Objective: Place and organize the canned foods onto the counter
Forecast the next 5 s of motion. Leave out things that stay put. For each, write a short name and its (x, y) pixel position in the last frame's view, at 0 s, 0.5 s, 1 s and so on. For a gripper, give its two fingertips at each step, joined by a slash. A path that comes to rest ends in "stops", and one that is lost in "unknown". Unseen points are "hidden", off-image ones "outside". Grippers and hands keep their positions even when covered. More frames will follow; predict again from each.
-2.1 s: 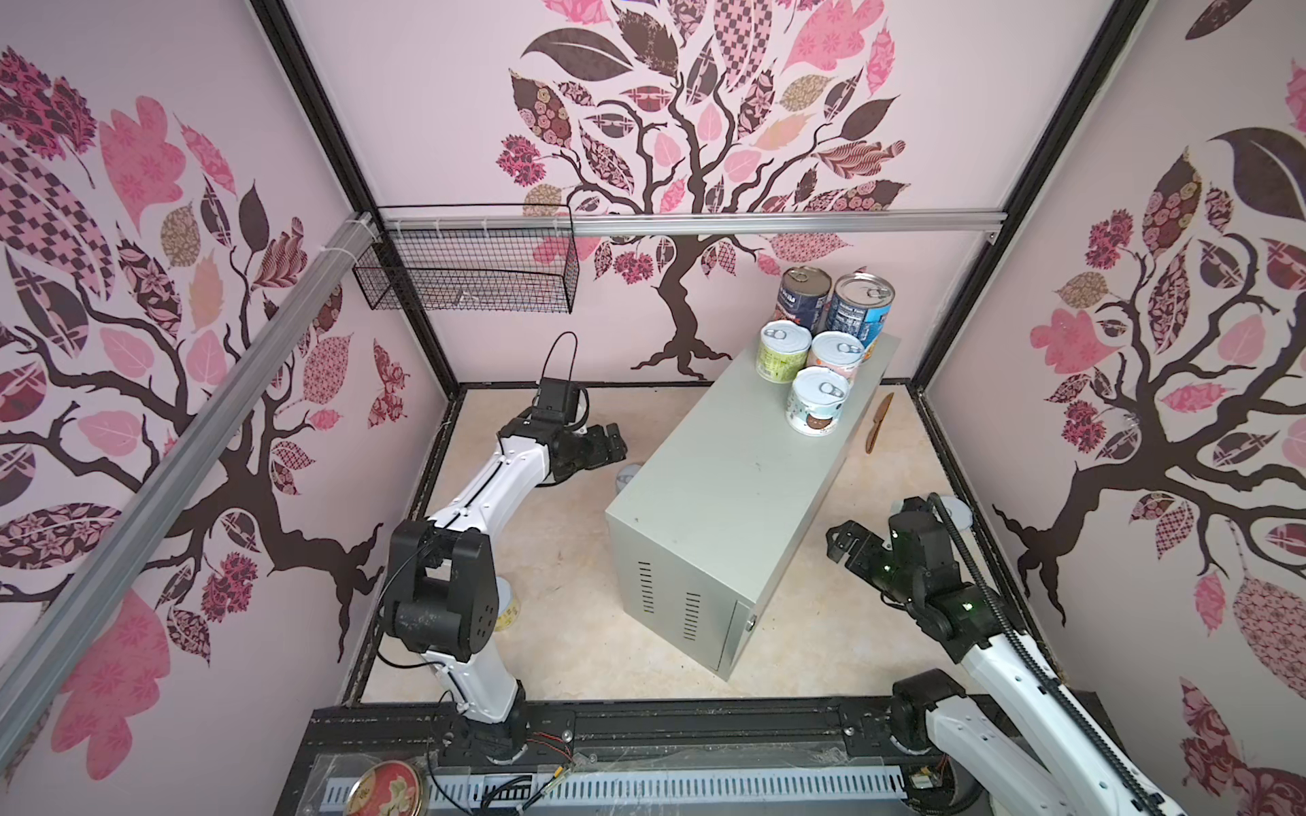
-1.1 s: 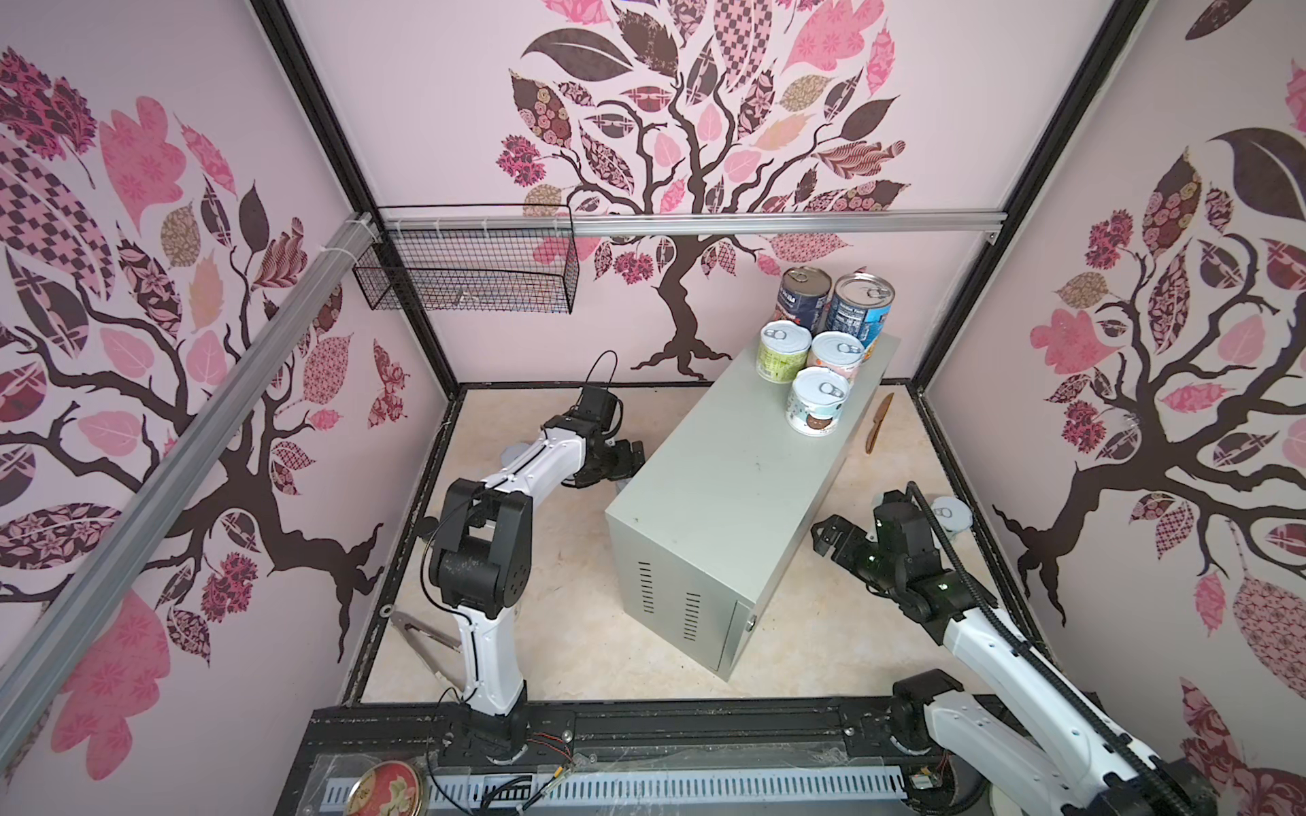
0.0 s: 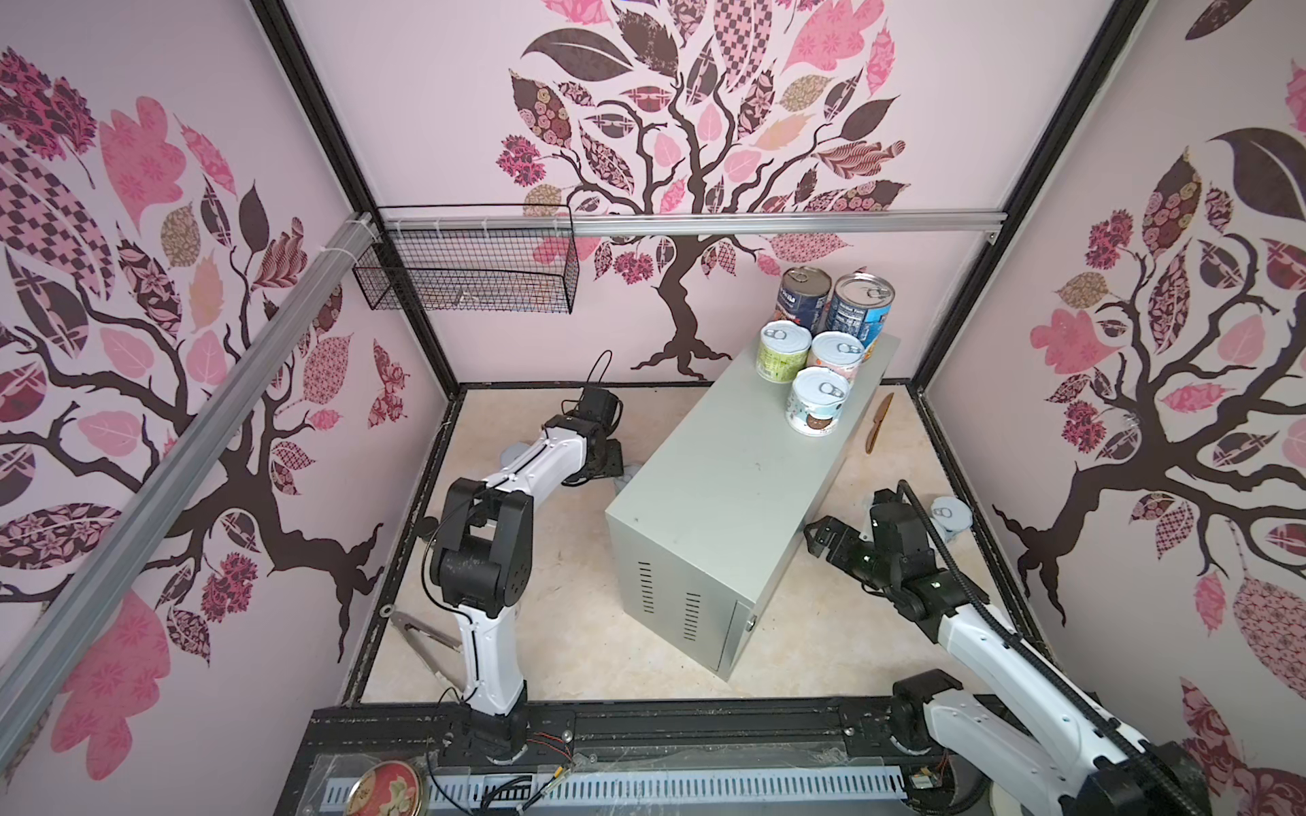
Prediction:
robot's left gripper: (580, 468)/(611, 464) (579, 462)/(619, 456) (600, 475)/(644, 471) (599, 470)/(641, 466) (591, 465)/(628, 462) (579, 462)/(613, 458) (580, 450)/(622, 446) (601, 454)/(644, 451) stops

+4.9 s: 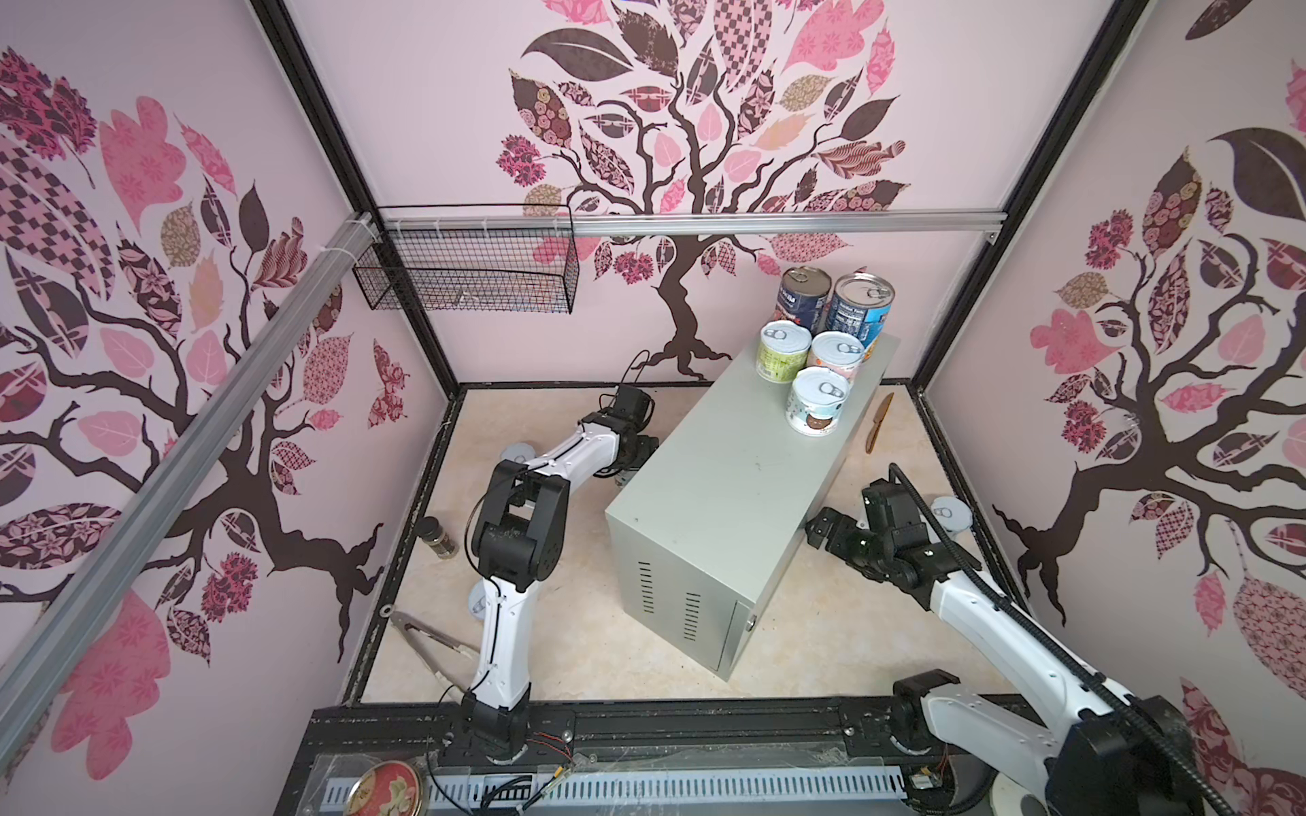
light teal can: (633, 473) hidden hidden hidden (592, 445) (580, 446) (576, 401) (631, 388) (701, 404) (725, 401) (741, 398)
robot's left gripper: (605, 457)/(646, 456) (603, 467)/(642, 466) (604, 467)/(636, 467) (592, 458)/(625, 458) (562, 447)/(600, 444) (545, 451)/(587, 449) (544, 401)/(591, 401) (611, 375)/(657, 387) (685, 394)/(727, 414) (705, 386)/(746, 405) (718, 377)/(765, 399)
robot's right gripper: (805, 526)/(848, 550) (803, 531)/(845, 554) (802, 533)/(844, 554) (799, 540)/(836, 557) (795, 548)/(830, 562) (794, 547)/(828, 560) (793, 548)/(827, 561) stops

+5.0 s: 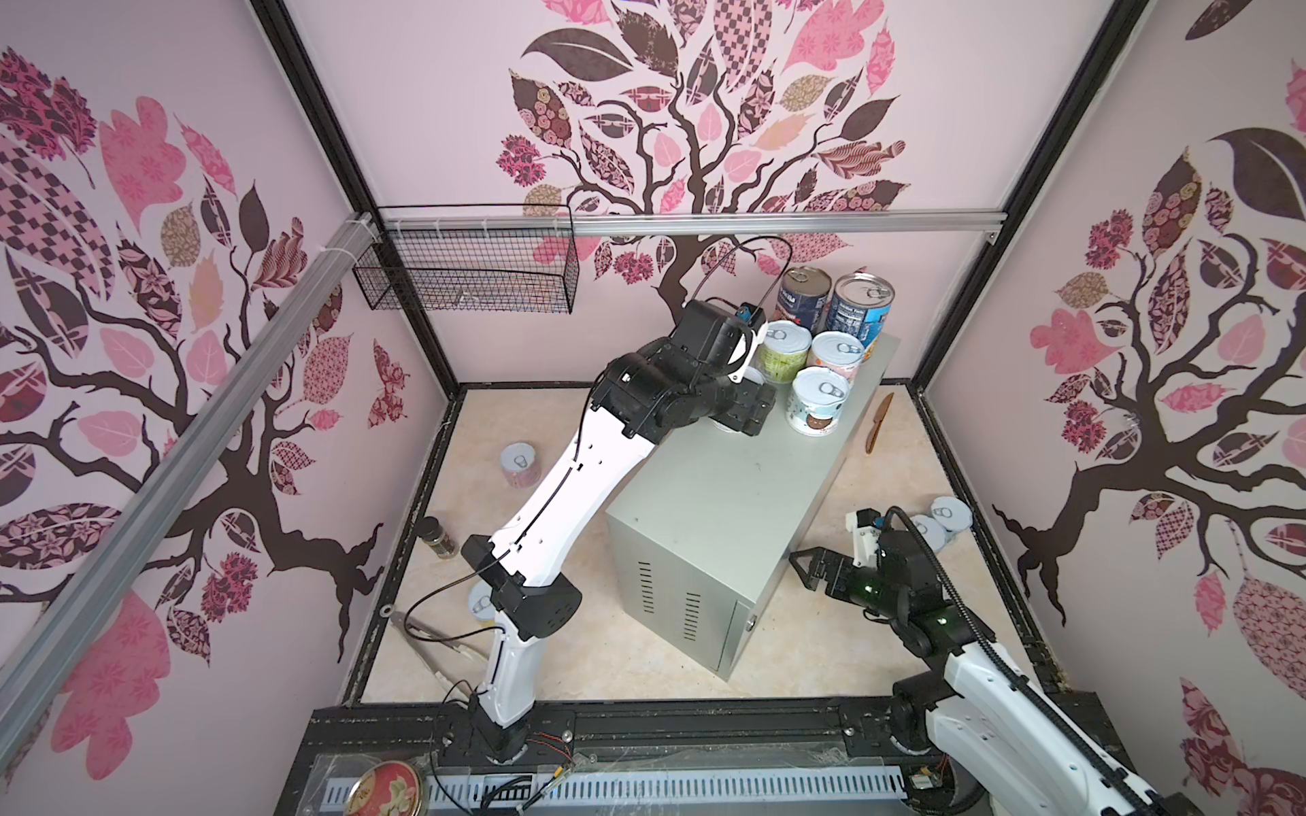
robot's left gripper: (718, 377)/(765, 399) (717, 358)/(771, 385) (672, 366)/(716, 390) (651, 408)/(677, 421) (689, 401)/(708, 411) (712, 404)/(728, 412) (738, 405)/(755, 414) (711, 398)/(746, 415) (599, 430)/(654, 449) (548, 487)/(604, 485) (541, 522)/(596, 512)
robot's right gripper: (789, 557)/(824, 569) (790, 557)/(825, 568) (796, 549)/(832, 562) (821, 515)/(855, 536) (836, 498)/(875, 520) (837, 497)/(876, 517) (837, 497)/(876, 515) (851, 493)/(898, 518) (871, 499)/(924, 529) (888, 497)/(939, 532) (903, 503)/(949, 540)

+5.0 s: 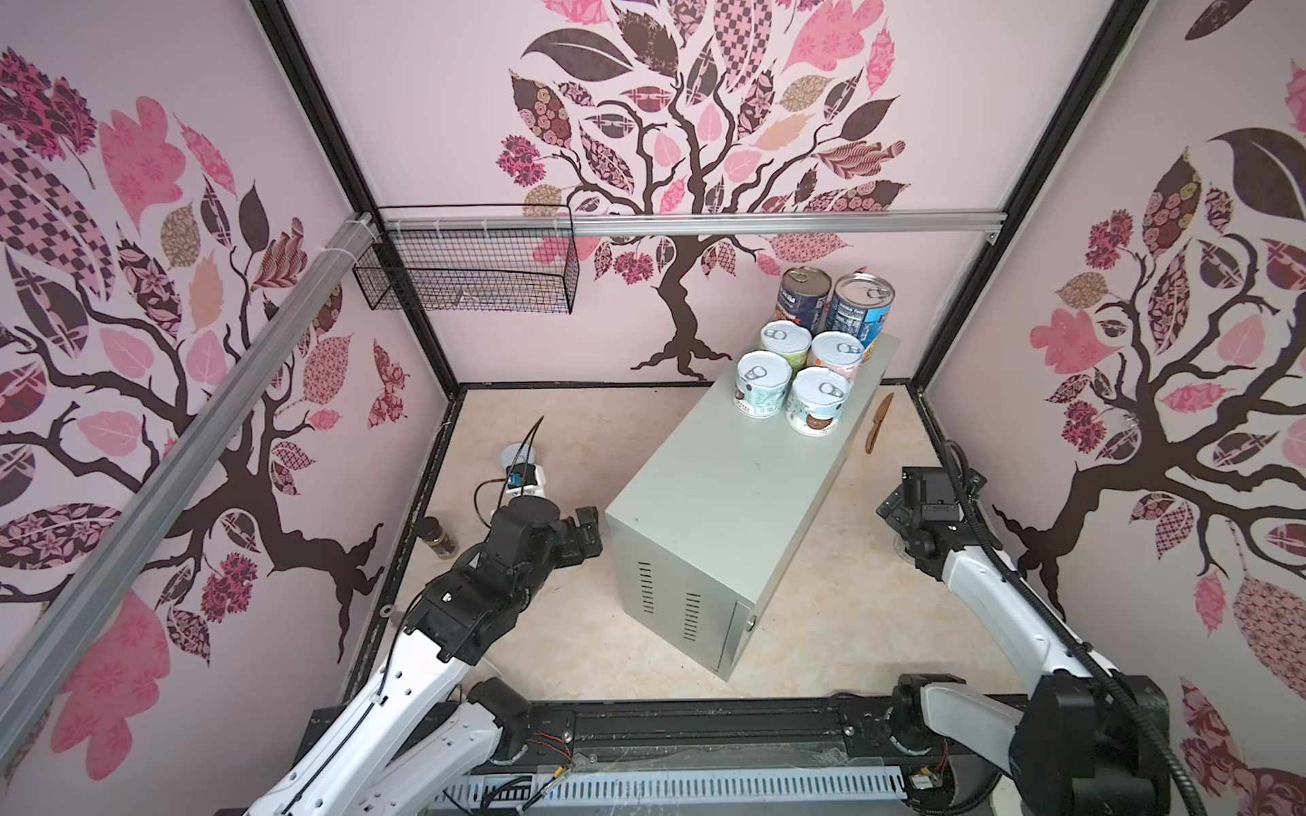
orange can: hidden hidden hidden hidden hidden hidden hidden (914, 455) (920, 443) (911, 430) (889, 409)
robot's left gripper: (541, 522)/(596, 512) (535, 530)/(591, 517) (535, 532)/(591, 519) (539, 532)/(594, 521) (539, 531)/(595, 520) (543, 525)/(598, 515) (559, 522)/(612, 522) (542, 510)/(599, 514) (522, 494)/(583, 499) stops
robot's right gripper: (903, 503)/(949, 540) (905, 511)/(948, 548) (894, 528)/(939, 560) (893, 525)/(937, 554) (900, 528)/(934, 552) (892, 511)/(926, 536) (882, 475)/(914, 498) (883, 445)/(917, 464) (888, 426)/(923, 439) (881, 419)/(914, 429) (866, 393)/(897, 404)

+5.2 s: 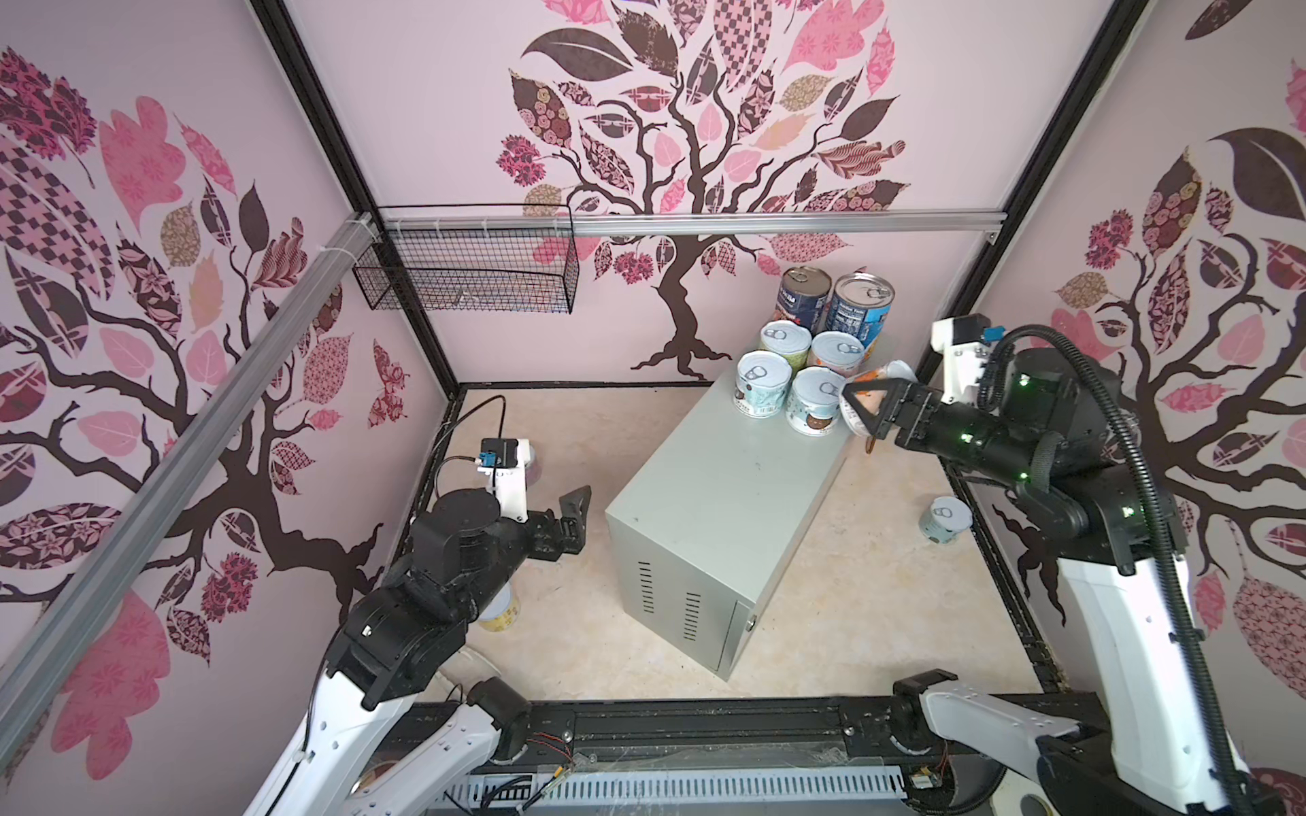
orange can: (879, 400) (793, 447) stops
robot's left gripper: (530, 484)/(590, 491) (526, 485)/(587, 492) (525, 489)/(586, 496) (527, 490)/(588, 497) (527, 491)/(588, 498) (517, 493)/(580, 498) (489, 482)/(557, 483) (490, 482)/(557, 476) (499, 490)/(554, 472) (500, 476)/(550, 457) (493, 465)/(537, 447)
robot's right gripper: (844, 390)/(877, 398) (761, 451)/(802, 441) (769, 442)/(815, 432) (763, 446)/(810, 433) (757, 441)/(812, 425) (759, 430)/(819, 412) (832, 435)/(881, 420) (842, 505)/(889, 499) (828, 539)/(876, 542) (834, 521)/(878, 541) (836, 530)/(877, 556)

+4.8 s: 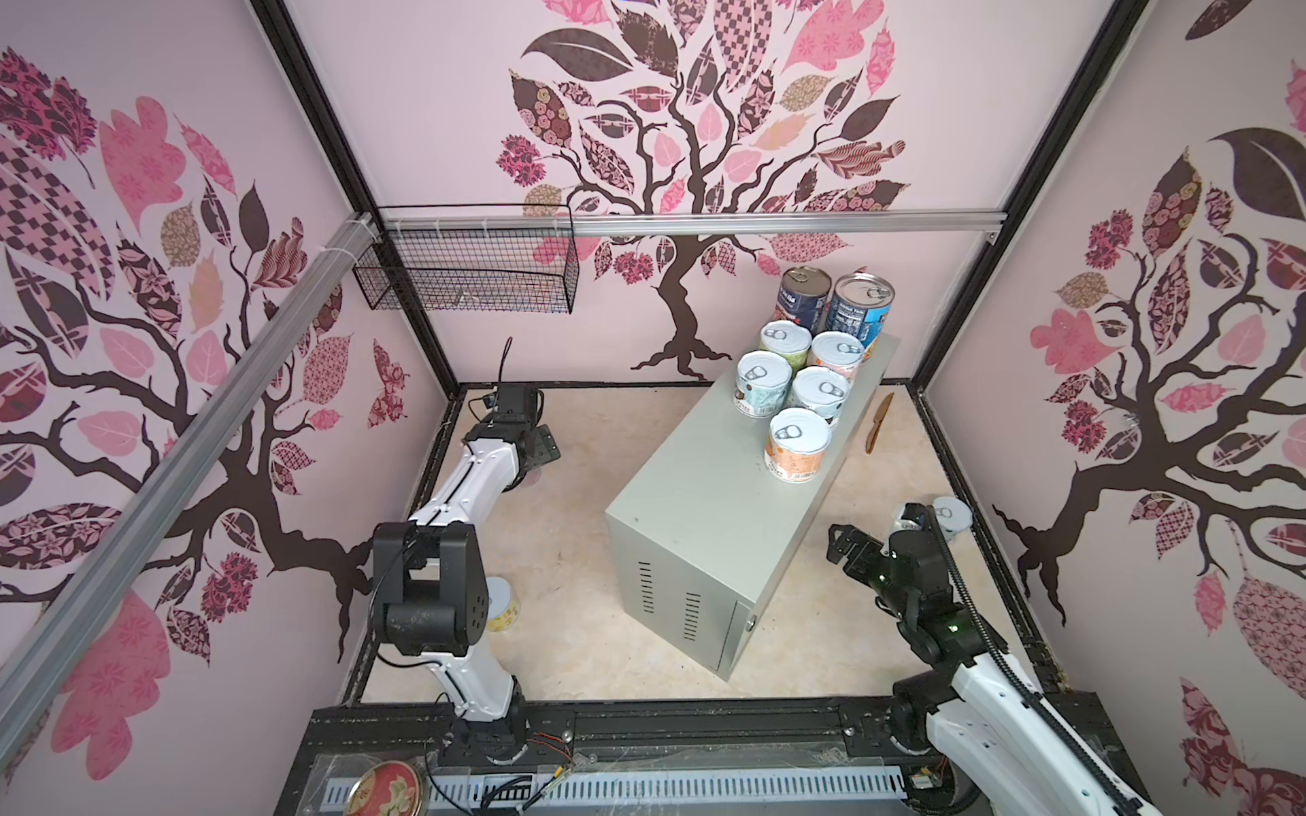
pink can: (518, 463) (518, 463) (518, 463) hidden hidden hidden hidden hidden (533, 413) (573, 409) (637, 421)
robot's left gripper: (493, 466)/(539, 447) (491, 459)/(535, 442) (492, 468)/(534, 452) (498, 463)/(537, 446) (506, 479)/(540, 464) (511, 478)/(540, 465) (499, 442)/(531, 427) (491, 428)/(527, 413) (514, 426)/(556, 417) (551, 420)/(597, 425) (612, 422)/(657, 445)
robot's right gripper: (832, 528)/(874, 551) (830, 535)/(869, 562) (825, 531)/(863, 557) (823, 530)/(860, 556) (820, 533)/(856, 558) (814, 534)/(849, 558) (810, 534)/(844, 555) stops

